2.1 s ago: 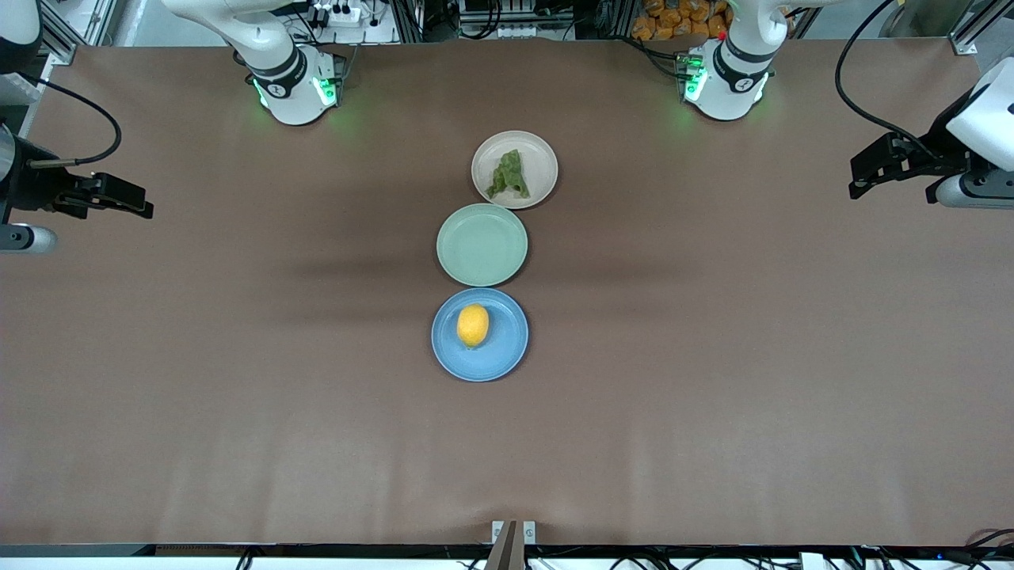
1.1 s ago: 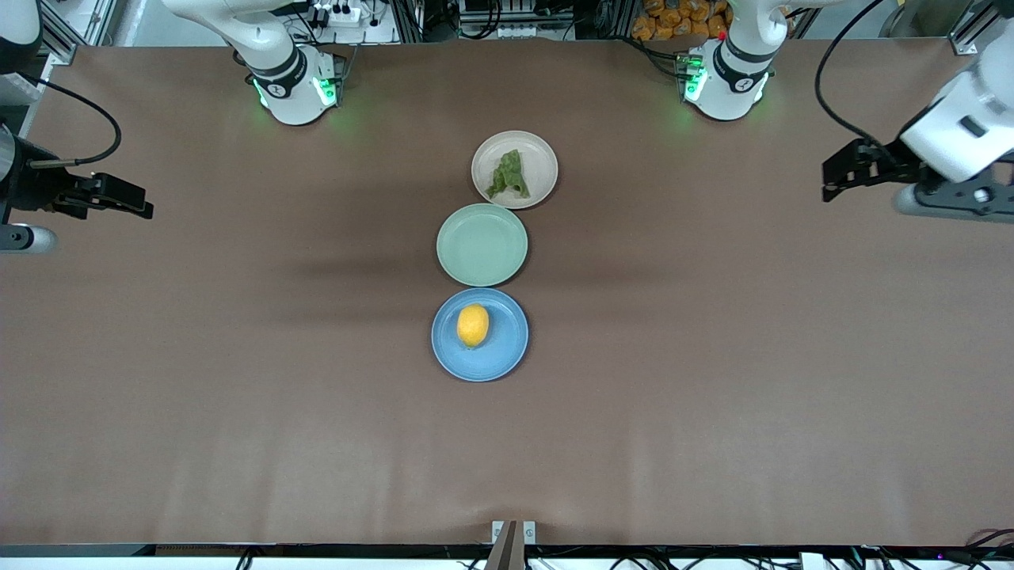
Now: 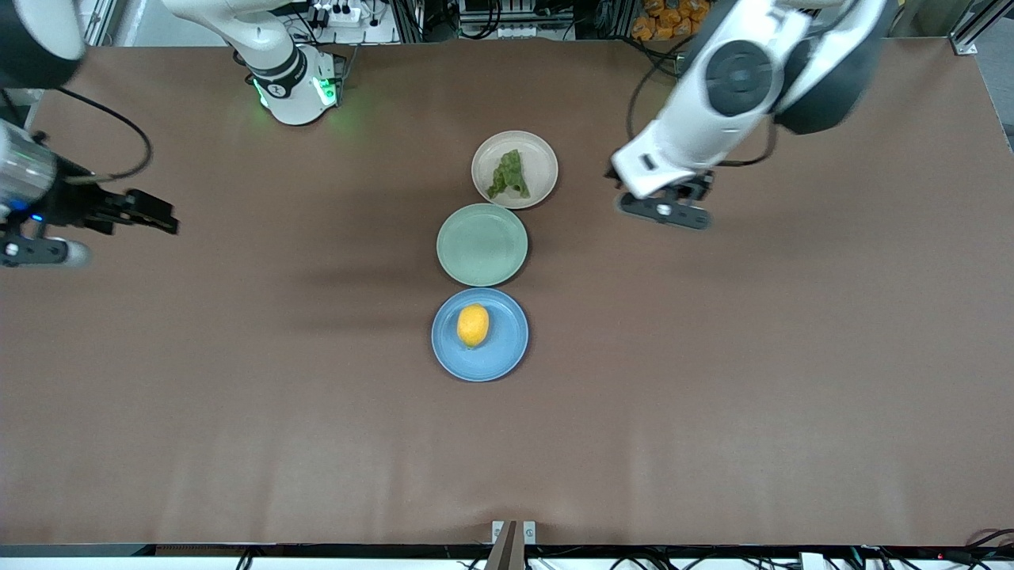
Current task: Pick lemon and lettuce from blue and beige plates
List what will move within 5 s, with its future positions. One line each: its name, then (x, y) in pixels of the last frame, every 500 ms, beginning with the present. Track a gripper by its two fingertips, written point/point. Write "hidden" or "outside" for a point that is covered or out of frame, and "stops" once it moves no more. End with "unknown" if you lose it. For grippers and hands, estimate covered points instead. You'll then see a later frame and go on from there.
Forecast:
yellow lemon: (472, 325) (472, 325) (472, 325) (472, 325) (472, 325) (472, 325) (472, 325) (473, 323) (458, 325) (393, 333) (295, 329)
green lettuce leaf: (509, 176) hidden hidden hidden (509, 176) hidden hidden hidden hidden hidden (667, 274)
robot's left gripper: (622, 187)/(674, 198) (558, 172)/(604, 178) (512, 163)/(552, 165) (492, 163)/(530, 165) (492, 173)/(530, 175) (500, 179)/(523, 179) (511, 179)/(512, 179) (520, 173)/(521, 173) (533, 168)/(534, 168) (577, 202)/(578, 202) (648, 258)/(649, 258)
robot's right gripper: (116, 228)/(174, 227) (231, 263)/(283, 269) (317, 287)/(363, 300) (372, 295)/(415, 310) (427, 305)/(468, 319) (442, 319)/(482, 330) (447, 322)/(486, 333) (457, 328)/(483, 334) (450, 324)/(476, 331) (381, 332)/(410, 339) (288, 331)/(319, 335)

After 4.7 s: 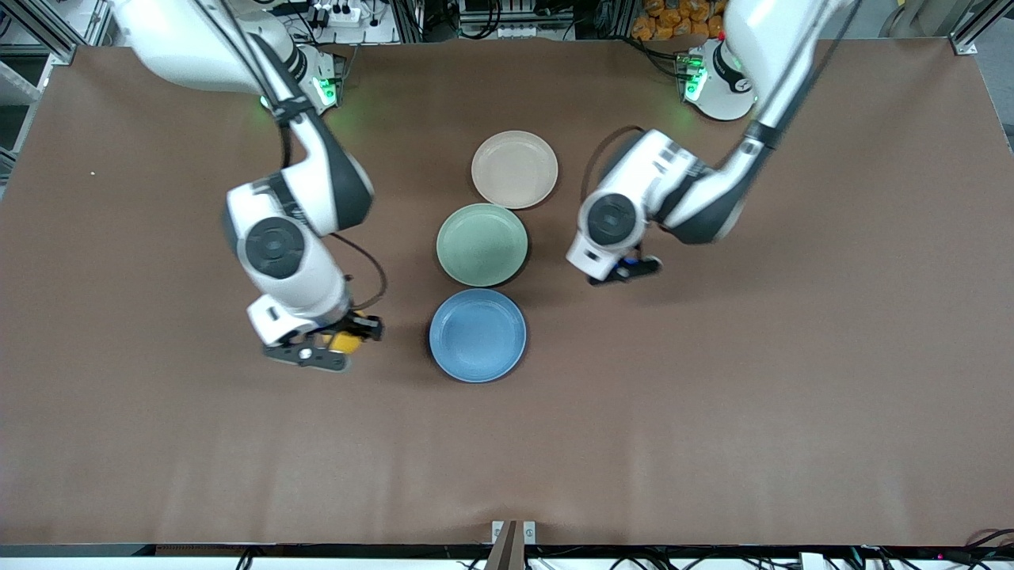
yellow lemon: (345, 336) (249, 323) (221, 307) (219, 299) (240, 299) (248, 301) stops
green lettuce leaf: hidden (668, 274) (706, 287) (722, 294) (713, 299) stops
robot's left gripper: (612, 229)/(614, 228) (672, 274)/(673, 274) (722, 287)/(723, 287) (715, 297)/(735, 292) (710, 311)/(753, 300) (716, 289)/(761, 278) (736, 265)/(786, 256) (774, 269)/(830, 261) (798, 237)/(860, 229) (819, 199)/(889, 200) (821, 184)/(892, 187)
robot's right gripper: (335, 331)/(365, 337) (237, 316)/(269, 318) (178, 293)/(211, 292) (219, 297)/(247, 295) (233, 300)/(260, 298) (227, 303)/(265, 301) (199, 295)/(244, 293) (168, 276)/(219, 274) (136, 266)/(196, 264) (64, 205)/(133, 206) (8, 195)/(78, 201)

